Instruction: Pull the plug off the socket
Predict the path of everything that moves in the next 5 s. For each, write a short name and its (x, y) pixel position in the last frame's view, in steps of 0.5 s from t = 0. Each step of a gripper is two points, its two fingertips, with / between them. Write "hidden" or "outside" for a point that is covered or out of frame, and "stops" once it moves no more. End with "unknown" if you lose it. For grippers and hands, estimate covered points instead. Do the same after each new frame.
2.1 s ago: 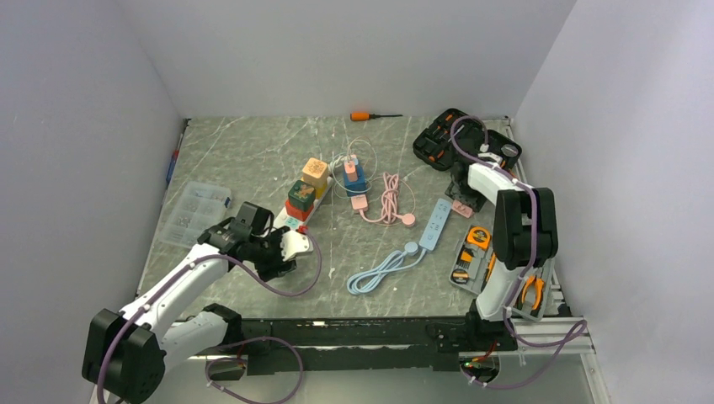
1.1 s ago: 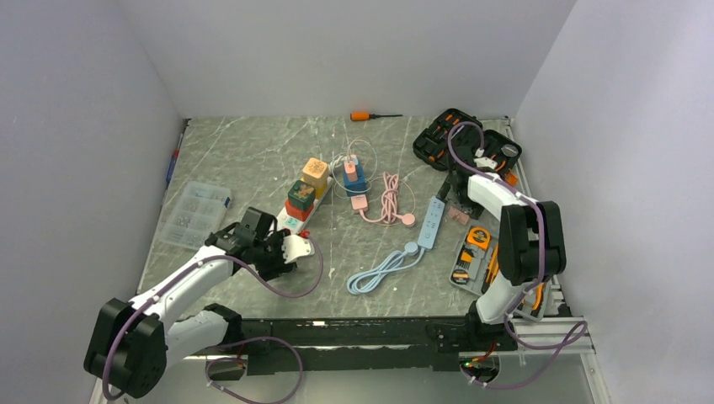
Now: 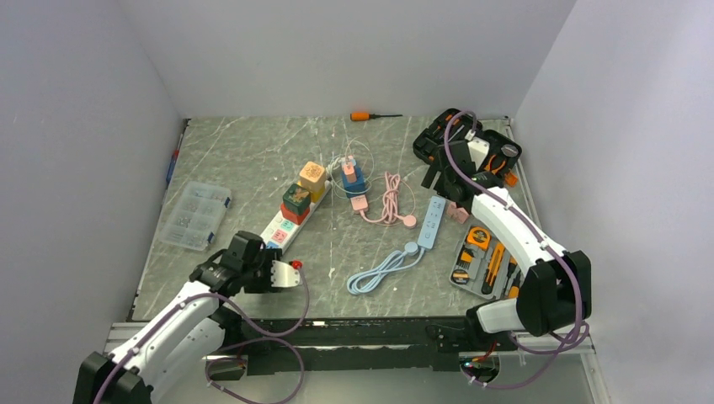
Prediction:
tan and yellow cube adapter: (312, 180) (312, 180) (312, 180) (312, 180) (312, 180) (313, 182) (314, 191) (314, 199) stops
blue cube adapter: (354, 180) (354, 180) (354, 180) (353, 178) (352, 177) (356, 181) (366, 191) (369, 201) (368, 203) stops
small salmon plug: (349, 171) (349, 171) (349, 171) (348, 170) (348, 170) (354, 172) (366, 180) (369, 186) hidden hidden hidden
pink power strip: (357, 192) (357, 192) (357, 192) (357, 192) hidden hidden (368, 202) (369, 210) (369, 212) stops
coiled pink cable: (390, 202) (390, 202) (390, 202) (390, 202) (390, 202) (390, 202) hidden hidden hidden hidden (394, 221)
robot's left gripper: (265, 259)/(266, 280) (262, 267)/(257, 300) (275, 211)/(287, 240) (273, 217)/(292, 240) (263, 198)/(285, 219) (258, 177)/(280, 203) (292, 189)/(302, 223) (325, 206)/(335, 234) (342, 199)/(349, 227) (346, 182)/(352, 212) (369, 180)/(373, 210)
robot's right gripper: (432, 182)/(459, 195) (419, 187)/(447, 197) (385, 189)/(415, 191) (357, 207)/(384, 200) (348, 209)/(372, 201) (356, 212)/(369, 208) (367, 221)/(380, 218) (366, 230)/(381, 226) (366, 215)/(389, 212) (386, 205)/(398, 207) (391, 210)/(407, 213)

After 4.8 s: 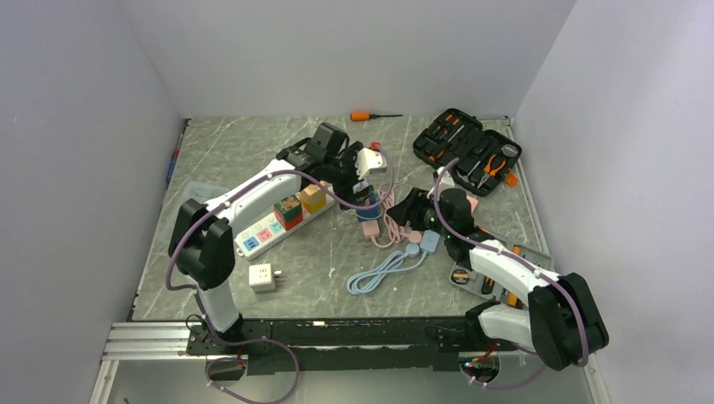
blue cube adapter: (367, 206) (367, 206) (366, 206) (364, 203) (362, 198) (359, 194) (361, 194) (360, 202) (361, 205) stops
small salmon plug: hidden hidden (363, 196) (360, 194) (357, 188) (354, 184) (349, 187) (341, 199) stops
robot's left gripper: (359, 175)/(365, 205) (367, 187)/(372, 216) (334, 161)/(344, 191) (320, 181)/(331, 210) (318, 179)/(329, 209) (314, 186)/(325, 217) (347, 167)/(349, 202) (367, 189)/(365, 217) (363, 193)/(362, 221) stops
robot's right gripper: (388, 210)/(402, 212) (395, 211)/(412, 214) (379, 223)/(395, 224) (366, 233)/(383, 235) (360, 227)/(373, 232) (366, 223)/(372, 226) (373, 212)/(379, 214) (374, 225)/(381, 226) (376, 230)/(383, 230) (377, 232)/(385, 233) (380, 226)/(392, 229)

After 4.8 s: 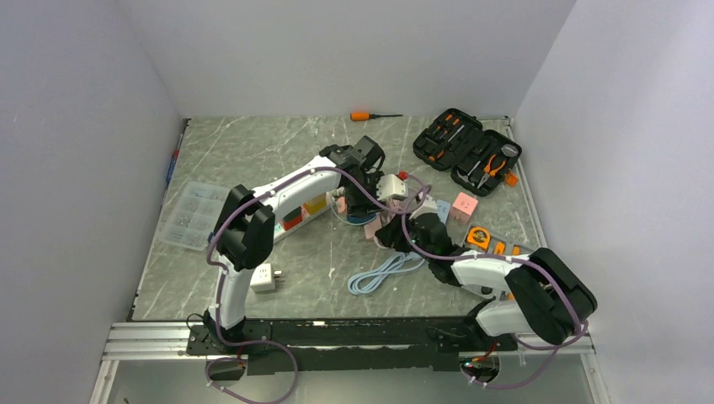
blue cube adapter: (359, 210) (355, 207) (353, 205) (353, 205) (353, 204) (353, 206) (353, 208) (355, 207) (356, 208) (368, 207) (374, 206)
pink power strip: (369, 219) (367, 214) (365, 212) (365, 212) (364, 212) (364, 214) (364, 214) (366, 214) (367, 214) (377, 206) (385, 202)
robot's left gripper: (362, 200)/(363, 218) (359, 194)/(360, 212) (354, 191)/(356, 209) (354, 191)/(356, 209) (354, 191)/(356, 209) (354, 191)/(356, 209) (356, 193)/(357, 211) (355, 191)/(356, 210) (356, 193)/(356, 212) (345, 196)/(345, 213) (330, 193)/(329, 222)
robot's right gripper: (377, 231)/(388, 233) (373, 214)/(385, 217) (366, 217)/(378, 219) (366, 221)/(374, 222) (355, 219)/(363, 220) (352, 222)/(358, 223) (359, 223)/(364, 225) (361, 221)/(367, 222) (363, 223)/(369, 224) (367, 222)/(373, 223) (379, 224)/(386, 226)

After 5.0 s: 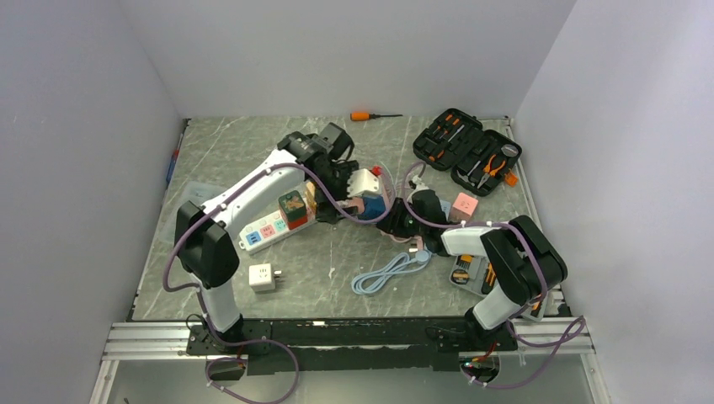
robot's left gripper: (337, 193)/(336, 223) (367, 203)/(362, 233) (368, 197)/(363, 227) (367, 198)/(363, 227) (363, 191)/(368, 218) (365, 193)/(370, 219) (367, 193)/(371, 220) (367, 206)/(368, 213) (357, 209)/(358, 219) (351, 203)/(351, 214) (346, 186)/(346, 199)

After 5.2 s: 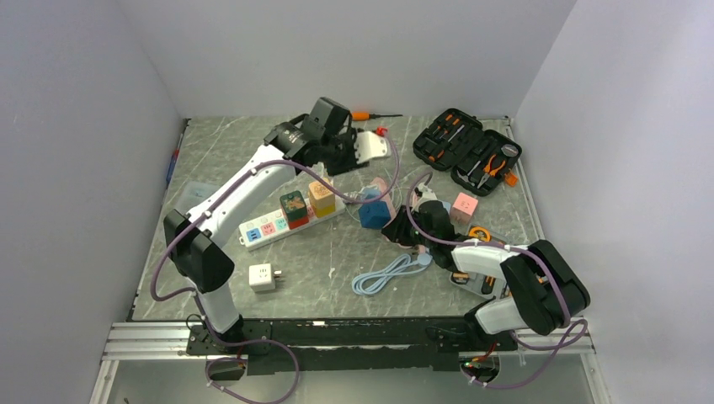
white power strip: (292, 222) (292, 222) (292, 222) (291, 221) (291, 221) (289, 222) (284, 224) (281, 224) (279, 224) stops
green and red cube adapter: (293, 209) (293, 209) (293, 209) (292, 210) (292, 210) (289, 211) (281, 214) (278, 215) (276, 216) (271, 217) (267, 218)
tan and yellow cube adapter: (321, 198) (321, 198) (321, 199) (321, 201) (321, 201) (319, 203) (311, 206) (308, 207) (306, 208) (302, 208) (297, 208)
pink power strip: (387, 204) (386, 205) (387, 208) (387, 209) (387, 209) (383, 213) stops
robot's left gripper: (348, 155)/(351, 168) (352, 125)/(357, 137) (353, 169)/(356, 180) (345, 162)/(353, 187) (350, 156)/(355, 183) (336, 177)/(342, 204) (348, 179)/(354, 206) (346, 187)/(352, 211) (348, 201)/(348, 202) (346, 196)/(346, 198) (340, 192)/(341, 194)
robot's right gripper: (384, 230)/(390, 231) (382, 233)/(389, 234) (383, 236)/(390, 236) (384, 237)/(391, 237) (383, 234)/(389, 234) (377, 227)/(381, 230) (372, 229)/(375, 233) (371, 230)/(374, 233) (373, 231)/(377, 235) (376, 228)/(380, 231) (371, 223)/(376, 226)

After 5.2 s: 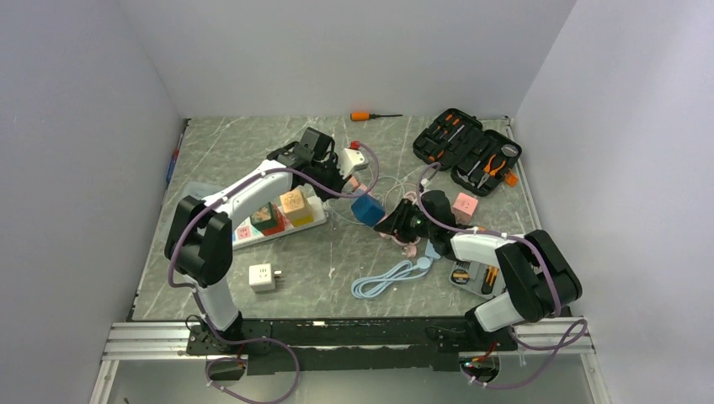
pink power strip: (379, 213) (385, 212) (391, 210) (389, 206) (388, 203) (388, 202) (390, 201) (395, 197) (403, 188) (413, 183) (422, 181)
coiled pink cable: (408, 229) (412, 230) (417, 233) (415, 235) (413, 237) (412, 238) (410, 239) (413, 239) (420, 237) (424, 232) (427, 225)
robot's left gripper: (339, 193)/(340, 195) (339, 195)/(341, 199) (330, 187)/(334, 192) (345, 177)/(353, 206) (361, 188)/(369, 218) (364, 196)/(372, 223) (365, 202)/(371, 220) (361, 198)/(367, 217) (360, 195)/(365, 215) (338, 204)/(344, 223) (350, 208)/(355, 227)
robot's right gripper: (376, 227)/(382, 230) (380, 226)/(386, 229) (391, 227)/(397, 230) (390, 221)/(396, 223) (379, 217)/(386, 217) (376, 218)/(384, 217) (378, 219)/(386, 218) (376, 215)/(385, 214) (376, 214)/(384, 213) (408, 213)/(417, 214) (414, 197)/(423, 199)

